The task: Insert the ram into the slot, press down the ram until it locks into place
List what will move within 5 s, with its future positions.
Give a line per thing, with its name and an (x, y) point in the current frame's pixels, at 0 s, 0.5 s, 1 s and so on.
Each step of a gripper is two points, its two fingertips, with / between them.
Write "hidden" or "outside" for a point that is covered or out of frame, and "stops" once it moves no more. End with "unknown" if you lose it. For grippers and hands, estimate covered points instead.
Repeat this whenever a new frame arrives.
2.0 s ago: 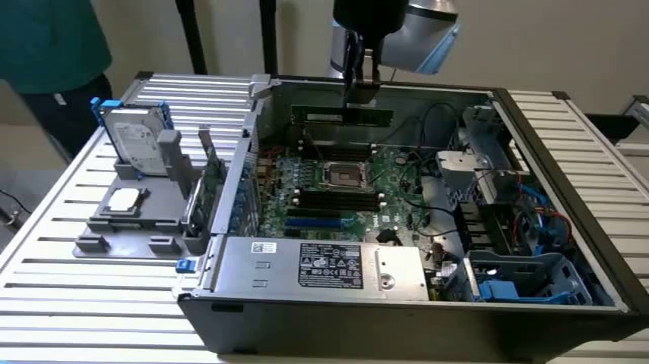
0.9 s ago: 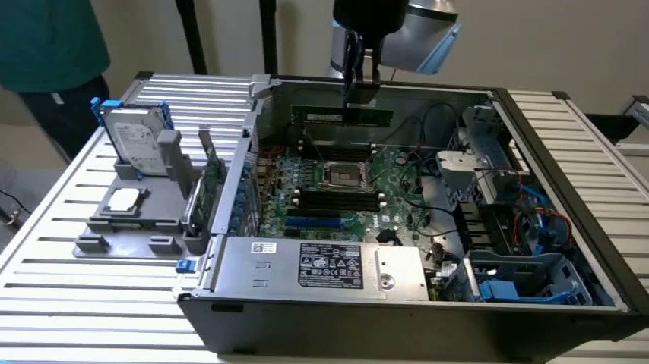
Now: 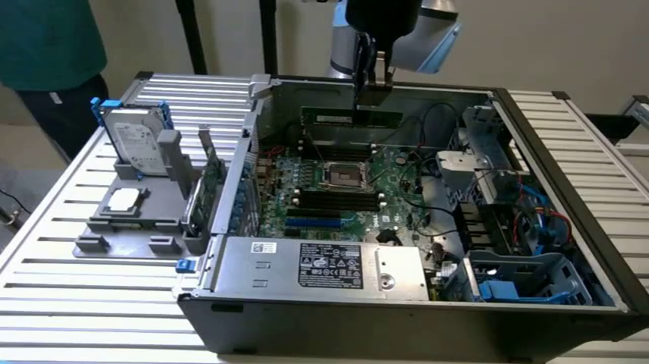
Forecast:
green RAM stick: (352, 118) (355, 124) (353, 130) (352, 135) (351, 141) (350, 147) (349, 152) (349, 157) (348, 162) (347, 166) (347, 170)
gripper: (363, 109)/(363, 111) (364, 115)/(365, 116) (363, 120)/(364, 122) (362, 126)/(363, 127) (361, 131)/(362, 133) (360, 137)/(361, 138) (359, 142)/(360, 143) (358, 146)/(359, 148) (357, 151)/(358, 152) (356, 155)/(357, 157) (355, 160)/(356, 161)

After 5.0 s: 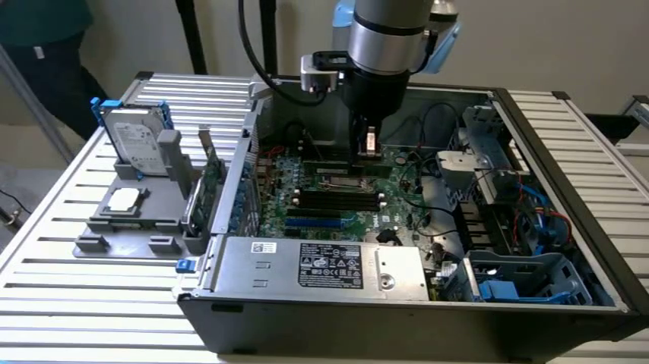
green RAM stick: (347, 170) (346, 174) (345, 179) (343, 183) (342, 187) (341, 192) (340, 194) stops
gripper: (355, 160)/(356, 161) (355, 164)/(355, 165) (354, 168)/(354, 170) (352, 172)/(352, 174) (350, 176)/(350, 178) (349, 180)/(349, 181) (348, 183)/(348, 185) stops

